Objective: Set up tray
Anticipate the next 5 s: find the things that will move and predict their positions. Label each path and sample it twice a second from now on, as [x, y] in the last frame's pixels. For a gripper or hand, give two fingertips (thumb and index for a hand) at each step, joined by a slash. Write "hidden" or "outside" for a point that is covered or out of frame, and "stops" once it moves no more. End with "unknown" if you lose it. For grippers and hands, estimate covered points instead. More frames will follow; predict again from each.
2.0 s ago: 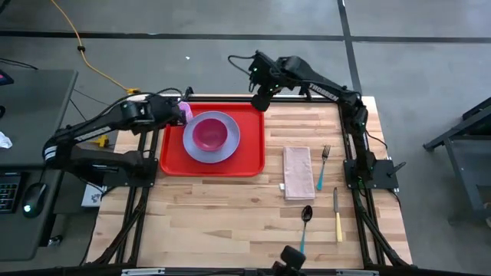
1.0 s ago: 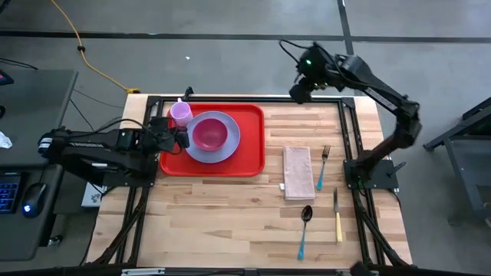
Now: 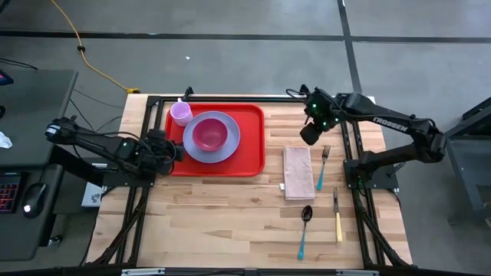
pale pink folded napkin: [298, 173] [298, 173] [298, 173] [298, 173] [298, 173] [298, 172] [298, 171] [297, 169] [294, 162] [284, 157] [274, 153]
robot's right gripper: [307, 132]/[310, 129] [301, 151]/[304, 149] [300, 153]/[300, 150] [299, 153]/[299, 149] [296, 150]/[296, 146] [297, 152]/[296, 148] [297, 154]/[297, 151] [298, 152]/[298, 152] [288, 139]/[288, 139] [274, 137]/[274, 137] [260, 138]/[260, 138]

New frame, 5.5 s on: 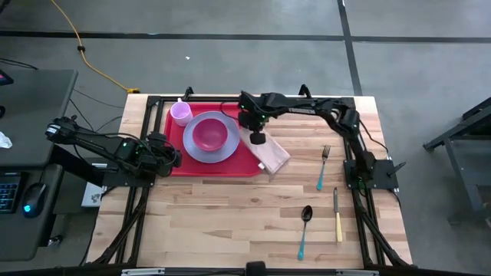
pale pink folded napkin: [265, 149] [259, 137] [258, 133] stops
operator's hand: outside outside [267, 269]/[263, 260] [266, 268]/[262, 259] [268, 267]/[265, 257] [275, 268]/[275, 258] outside outside outside outside outside
robot's right gripper: [249, 128]/[249, 128] [247, 117]/[247, 117] [245, 114]/[245, 114] [244, 114]/[244, 114] [244, 113]/[244, 111] [250, 112]/[252, 107] [259, 133]/[260, 128] [260, 148]/[261, 143] stops

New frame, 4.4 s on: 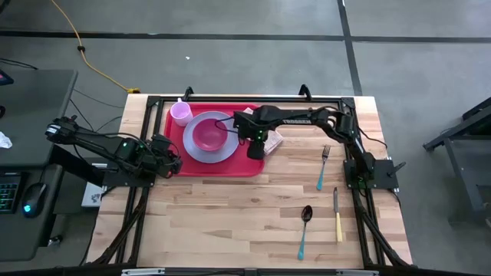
pale pink folded napkin: [258, 132] [258, 131] [257, 131] [257, 130] [257, 131] [258, 135] [256, 135] [254, 134] [253, 138] [252, 139] [250, 140]
robot's right gripper: [255, 146]/[256, 141] [258, 148]/[259, 143] [258, 151]/[259, 146] [258, 149]/[259, 148] [258, 151]/[258, 151] [256, 154]/[256, 154] [249, 148]/[249, 148] [246, 148]/[246, 148] [242, 151]/[242, 151] [241, 149]/[241, 149] [237, 151]/[238, 151]

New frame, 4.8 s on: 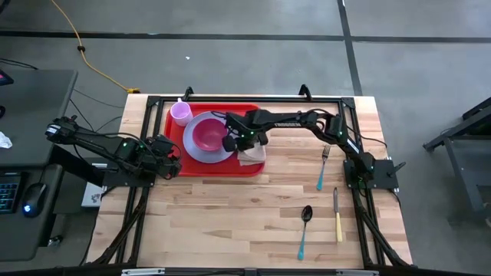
robot's right gripper: [239, 151]/[239, 151] [235, 152]/[236, 152] [235, 154]/[239, 153] [237, 153]/[241, 152] [263, 150]/[266, 148] [281, 145]/[285, 142] [284, 150]/[288, 147] [289, 142]/[293, 139] [304, 121]/[309, 118] [311, 118]/[315, 114] [328, 148]/[332, 145]

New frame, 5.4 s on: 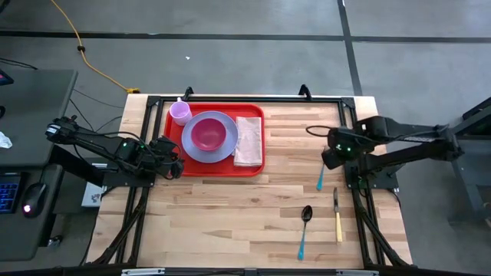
fork with teal handle: [323, 167] [323, 167] [323, 167] [323, 167] [323, 167] [322, 167] [321, 166] [318, 165] [309, 159] [291, 147] [272, 137]
robot's right gripper: [334, 162]/[338, 160] [325, 171]/[330, 170] [322, 170]/[326, 170] [319, 169]/[323, 169] [320, 167]/[324, 168] [318, 168]/[322, 168] [321, 168]/[321, 168] [319, 166]/[319, 166] [308, 161]/[308, 161] [288, 148]/[288, 148] [268, 135]/[268, 135]

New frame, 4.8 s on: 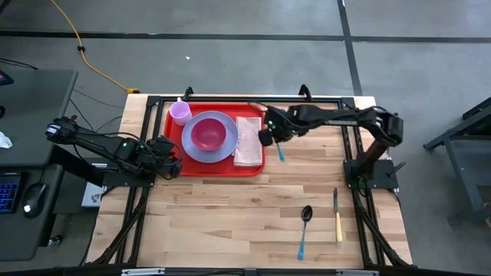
fork with teal handle: [276, 139] [265, 134] [254, 134] [249, 139] stops
robot's right gripper: [274, 139]/[274, 139] [262, 133]/[262, 133] [249, 134]/[249, 134] [246, 138]/[246, 138] stops

